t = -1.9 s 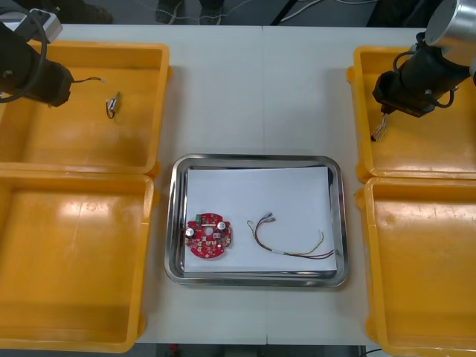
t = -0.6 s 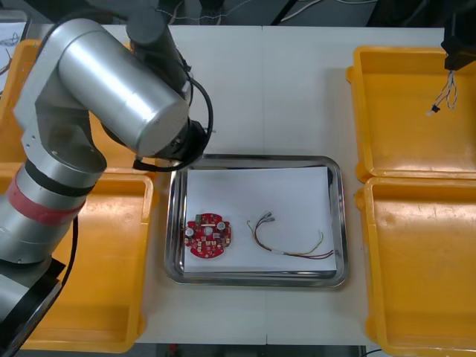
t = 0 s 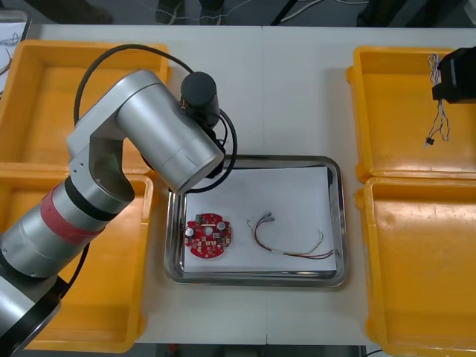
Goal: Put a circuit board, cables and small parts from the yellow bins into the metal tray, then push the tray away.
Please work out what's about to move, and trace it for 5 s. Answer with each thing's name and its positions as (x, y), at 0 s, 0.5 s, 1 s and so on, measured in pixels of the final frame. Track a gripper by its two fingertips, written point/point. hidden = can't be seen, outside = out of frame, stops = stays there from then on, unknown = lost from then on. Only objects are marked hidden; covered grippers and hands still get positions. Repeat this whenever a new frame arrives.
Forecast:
blue solenoid with black wires: (200, 170) (207, 179) (211, 184) stops
grey twisted cable: (438, 100) (415, 127) (411, 163) (401, 182) (384, 188) (366, 194) (329, 190) (305, 192) (295, 197) stops
robot's left gripper: (199, 162)/(191, 161) (203, 176)/(196, 175) (209, 184)/(202, 182) (216, 185)/(193, 179) (209, 182)/(186, 177) (190, 162)/(165, 159) (150, 125)/(124, 126) (130, 103)/(105, 100) (120, 93)/(97, 89) (113, 92)/(91, 90) (124, 101)/(102, 99)
robot's right gripper: (435, 97)/(435, 97) (410, 122)/(410, 122) (404, 160)/(405, 160) (396, 178)/(396, 178) (392, 179)/(393, 178) (362, 193)/(362, 193) (326, 191)/(326, 190) (299, 185)/(299, 185) (289, 194)/(289, 194) (285, 205)/(289, 183) (302, 205)/(305, 181)

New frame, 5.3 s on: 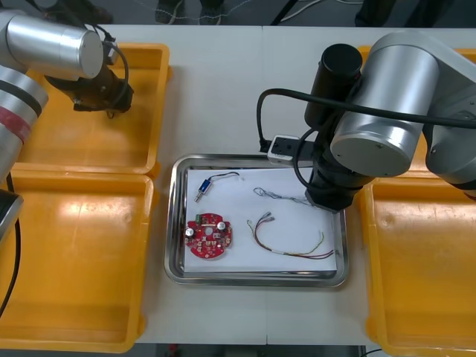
silver solenoid with black wires: (112, 106) (112, 106) (112, 106) (113, 106) (100, 97) (109, 95) (144, 102) (179, 109) hidden hidden hidden
robot's left gripper: (128, 108)/(107, 105) (128, 106)/(108, 104) (128, 107)/(108, 104) (121, 107)/(114, 106) (113, 102)/(105, 101) (90, 90)/(82, 88) (122, 84)/(113, 82) (181, 103)/(172, 104) (210, 158)/(202, 158) (215, 187)/(207, 187) (225, 186)/(217, 186)
robot's right gripper: (318, 200)/(326, 176) (320, 159)/(336, 135) (389, 135)/(413, 117) (453, 136)/outside outside outside outside outside stops

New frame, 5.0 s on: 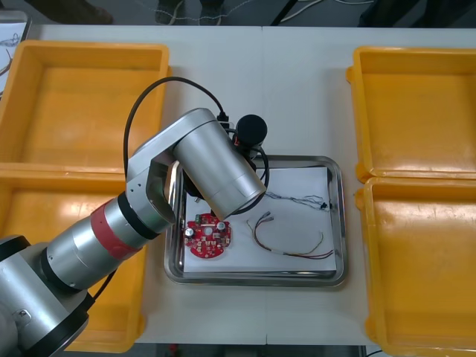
robot's left gripper: (225, 186)/(217, 186) (228, 189)/(221, 188) (237, 190)/(214, 189) (239, 188)/(215, 187) (201, 161)/(175, 164) (137, 125)/(110, 127) (77, 136)/(49, 136) (44, 156)/(14, 156) (41, 182)/(11, 182) (42, 193)/(12, 192) (42, 193)/(12, 192)
robot's right gripper: outside outside outside outside outside (463, 211)/outside (413, 207)/(437, 194) (347, 228)/(363, 205) (320, 246)/(324, 217) (281, 268)/(282, 240) (274, 292)/(271, 264)

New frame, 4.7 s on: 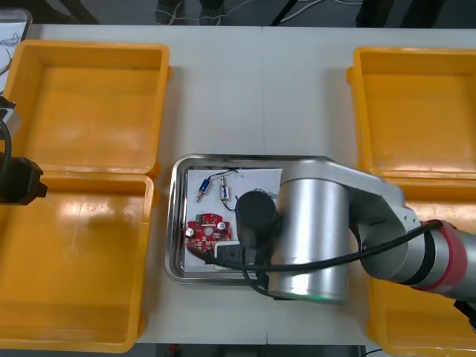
blue solenoid with black wires: (211, 183) (211, 183) (211, 183) (210, 183) (209, 183) (208, 184) (210, 169) (212, 155) (214, 138) (215, 119) (217, 101)
silver solenoid with black wires: (227, 194) (227, 194) (227, 194) (226, 194) (224, 195) (223, 195) (225, 180) (227, 165) (228, 147) (230, 127) (232, 108)
grey twisted cable: (292, 199) (292, 199) (292, 199) (291, 200) (290, 201) (289, 202) (289, 186) (290, 170) (290, 160) hidden hidden
metal tray lined with white paper: (256, 220) (256, 220) (256, 220) (254, 221) (253, 222) (251, 222) (253, 205) (255, 187) (256, 169) (256, 148) (259, 128)
red circuit board: (207, 236) (207, 236) (207, 236) (206, 236) (204, 236) (202, 236) (205, 219) (207, 203) (210, 185) (210, 164) (214, 145)
multicoloured wire harness: hidden (287, 239) (287, 239) (285, 240) (284, 241) (282, 242) (283, 224) (285, 206) (286, 187) (285, 166) (288, 146)
robot's right gripper: (278, 277)/(277, 249) (268, 292)/(266, 264) (258, 297)/(258, 270) (255, 297)/(256, 271) (252, 287)/(253, 278) (246, 288)/(246, 278) (252, 272)/(252, 263) (252, 252)/(252, 244) (254, 230)/(254, 222) (253, 208)/(253, 201) (258, 186)/(258, 179)

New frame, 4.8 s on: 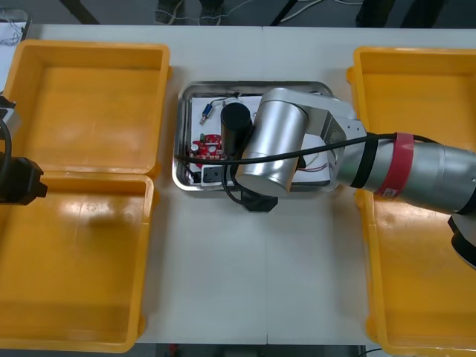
blue solenoid with black wires: (214, 108) (221, 92) (233, 72) (232, 63) (228, 54) stops
silver solenoid with black wires: (229, 115) (235, 97) (246, 77) (245, 68) (241, 60) stops
grey twisted cable: hidden (297, 97) (304, 86) (302, 77) (297, 68) stops
metal tray lined with white paper: (255, 136) (265, 116) (271, 98) (270, 88) (266, 79) stops
red circuit board: (210, 152) (220, 134) (229, 112) (228, 102) (223, 92) stops
multicoloured wire harness: (284, 155) (293, 133) (298, 118) (296, 107) (292, 97) (291, 95) stops
robot's right gripper: (253, 193)/(253, 185) (266, 173)/(265, 166) (269, 152)/(269, 146) (267, 140)/(267, 133) (261, 129)/(261, 123) (261, 125)/(261, 119) (264, 132)/(264, 111) (273, 127)/(278, 105) (268, 130)/(282, 105) (338, 119)/(363, 109) (431, 133)/(459, 132)

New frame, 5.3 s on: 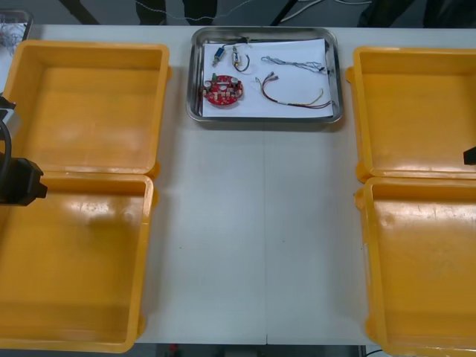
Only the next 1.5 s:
robot's right gripper: (465, 163)/outside outside stops

